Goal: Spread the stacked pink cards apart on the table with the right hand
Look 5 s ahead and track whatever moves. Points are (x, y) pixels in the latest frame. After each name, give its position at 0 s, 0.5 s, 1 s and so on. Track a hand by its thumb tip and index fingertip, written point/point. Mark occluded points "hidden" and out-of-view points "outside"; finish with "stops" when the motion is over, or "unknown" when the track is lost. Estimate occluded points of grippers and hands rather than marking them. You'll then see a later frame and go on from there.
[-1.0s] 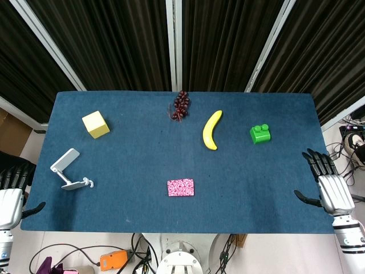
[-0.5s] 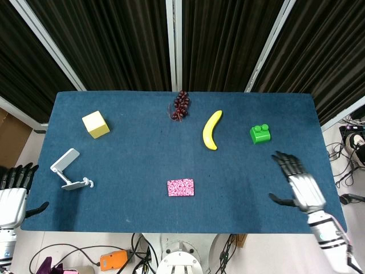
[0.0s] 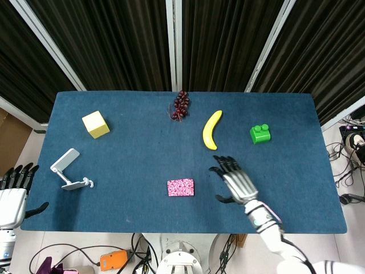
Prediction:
pink patterned card: (180, 187) (180, 187) (180, 187) (180, 187) (180, 187) (180, 186) (196, 168) (203, 163) stops
right robot hand: (216, 196)/(209, 169) (186, 201)/(178, 176) (183, 199)/(176, 175) (182, 198)/(176, 175) (182, 197)/(177, 176) (182, 196)/(177, 174) (197, 179)/(193, 158) (203, 172)/(200, 152) (200, 180)/(194, 157) (189, 197)/(182, 177) (188, 197)/(181, 177)

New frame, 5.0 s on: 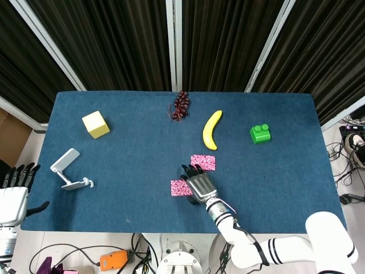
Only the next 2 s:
pink patterned card: (182, 188) (183, 188) (186, 186) (204, 185) (219, 186)
right robot hand: (188, 197)/(181, 177) (188, 197)/(180, 177) (190, 195)/(183, 174) (208, 195)/(201, 174) (227, 197)/(220, 174)

